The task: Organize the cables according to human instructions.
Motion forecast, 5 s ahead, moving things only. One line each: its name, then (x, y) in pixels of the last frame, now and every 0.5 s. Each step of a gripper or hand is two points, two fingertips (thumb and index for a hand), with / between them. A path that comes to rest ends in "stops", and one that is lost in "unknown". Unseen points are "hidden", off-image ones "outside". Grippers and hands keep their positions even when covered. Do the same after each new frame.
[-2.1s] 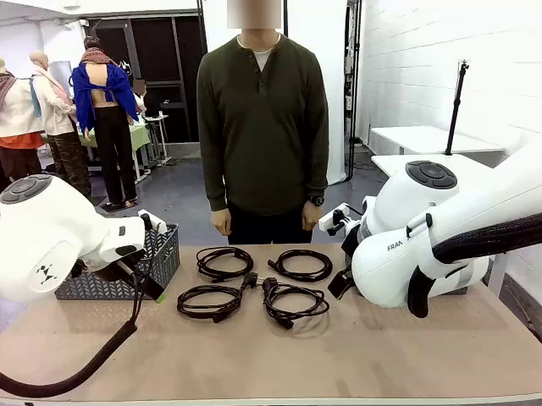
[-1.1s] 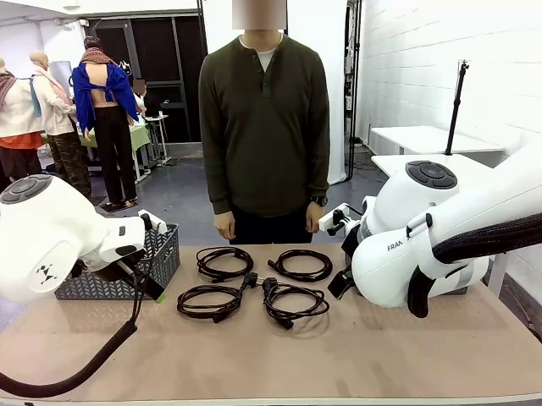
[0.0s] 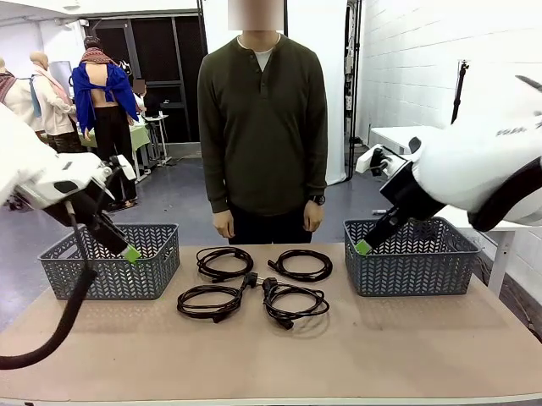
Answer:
hand on the right: (305, 228)/(308, 231) (306, 228)/(309, 231) (326, 223)/(334, 225) (361, 215)/(377, 217) (366, 216)/(386, 216) stops
robot's left gripper: (134, 257)/(122, 238) (117, 247)/(110, 231) stops
robot's right gripper: (382, 229)/(362, 249) (382, 223)/(366, 243) (385, 222)/(368, 242) (385, 223)/(369, 242) (385, 223)/(369, 242) (385, 223)/(369, 242) (385, 223)/(369, 242) (370, 229)/(349, 246) (338, 233)/(310, 244) (335, 234)/(306, 244) (333, 236)/(303, 245)

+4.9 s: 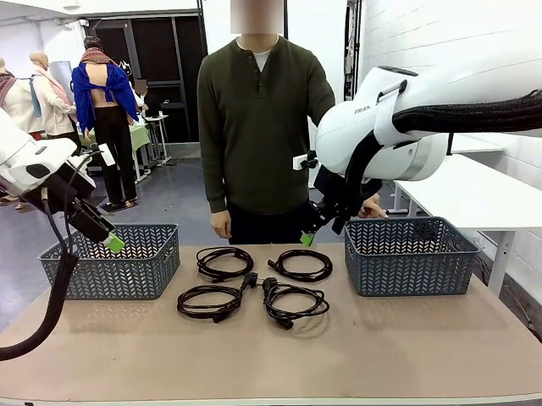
robot's right gripper: (335, 233)/(306, 243) (314, 255)/(283, 262) (299, 273)/(267, 276) (293, 284)/(261, 287) (289, 295)/(257, 298) (289, 298)/(256, 302) (291, 302)/(259, 307) (290, 305)/(259, 311) (281, 310)/(264, 314) (275, 309)/(270, 310) (272, 307)/(266, 309)

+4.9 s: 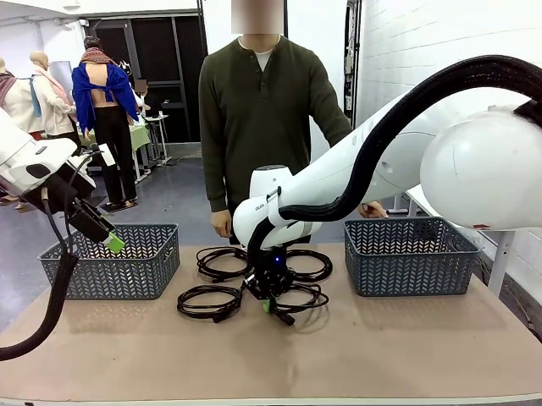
coiled black power cable: (293, 299) (296, 288) (305, 255) (311, 243) (312, 243) (335, 226) (379, 207) (399, 203) (406, 203) (405, 205) (401, 212)
hand on the right: (366, 216)/(388, 217) (367, 216)/(388, 217) (324, 227)/(329, 229) (316, 226)/(321, 228) (310, 227)/(314, 228) (307, 229)/(310, 232) stops
robot's right gripper: (272, 308)/(267, 310) (276, 296)/(271, 298) (297, 269)/(293, 272) (312, 254)/(311, 257) (312, 257)/(311, 260) (336, 238)/(335, 242) (382, 218)/(383, 221) (415, 211)/(416, 214) (412, 214)/(413, 218) (411, 217)/(412, 220) (408, 220)/(409, 224)

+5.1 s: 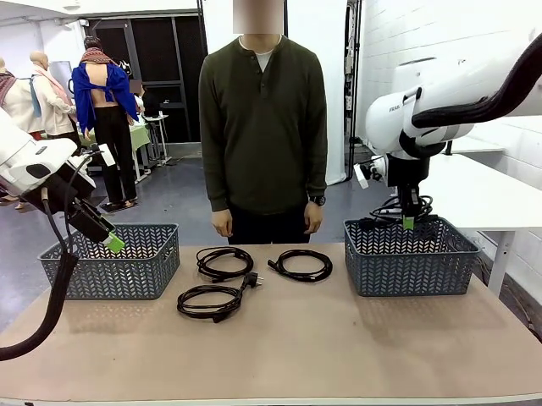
coiled black power cable: (400, 214) (403, 220) (401, 224) (398, 228) (401, 267) stops
robot's right gripper: (407, 223)/(408, 226) (410, 230)/(411, 233) (411, 234)/(412, 237) (403, 235)/(404, 238) (401, 230)/(405, 240) (396, 218)/(403, 235) (397, 219)/(404, 236) (397, 219)/(404, 236) (397, 217)/(404, 233) (383, 208)/(386, 223) (363, 218)/(358, 235)

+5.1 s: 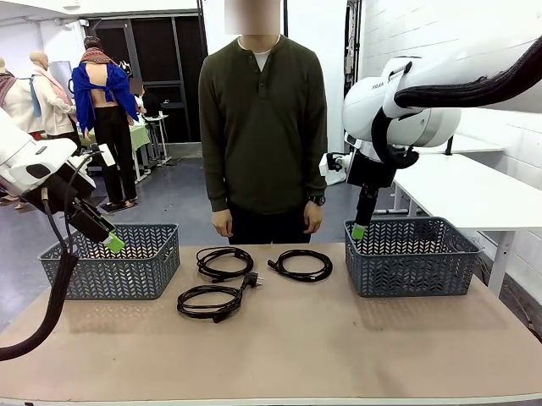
hand on the left: (230, 234)/(226, 236) (231, 234)/(227, 236) (231, 234)/(227, 236) (231, 234)/(227, 236) (231, 234)/(227, 236) (208, 231)/(203, 233) (151, 214)/(139, 221) (155, 217)/(137, 223) stops
hand on the right: (304, 232)/(308, 233) (305, 232)/(309, 233) (305, 232)/(309, 233) (305, 231)/(310, 233) (306, 231)/(310, 233) (306, 231)/(310, 232) (308, 231)/(313, 233) (318, 230)/(322, 232) (313, 230)/(317, 232) (307, 231)/(312, 233) (307, 232)/(312, 233)
robot's right gripper: (361, 219)/(357, 237) (365, 217)/(361, 234) (370, 223)/(360, 240) (363, 238)/(349, 257) (358, 247)/(342, 267) stops

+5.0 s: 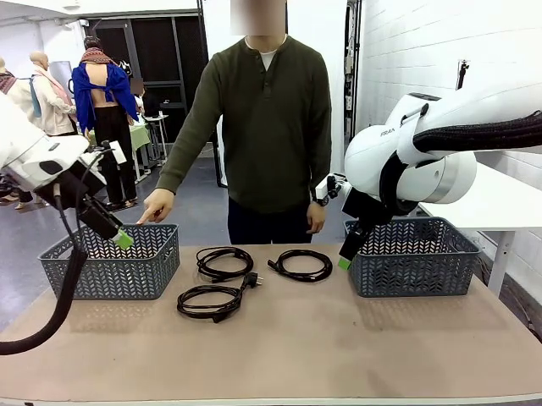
robot's left gripper: (128, 245)/(120, 228) (157, 244)/(143, 227) (169, 249)/(152, 231) (169, 249)/(152, 232) (198, 258)/(176, 246) (235, 271)/(209, 263) (241, 277)/(214, 270) (242, 279)/(215, 272) (248, 290)/(219, 284) (251, 297)/(221, 291) (253, 300)/(223, 296)

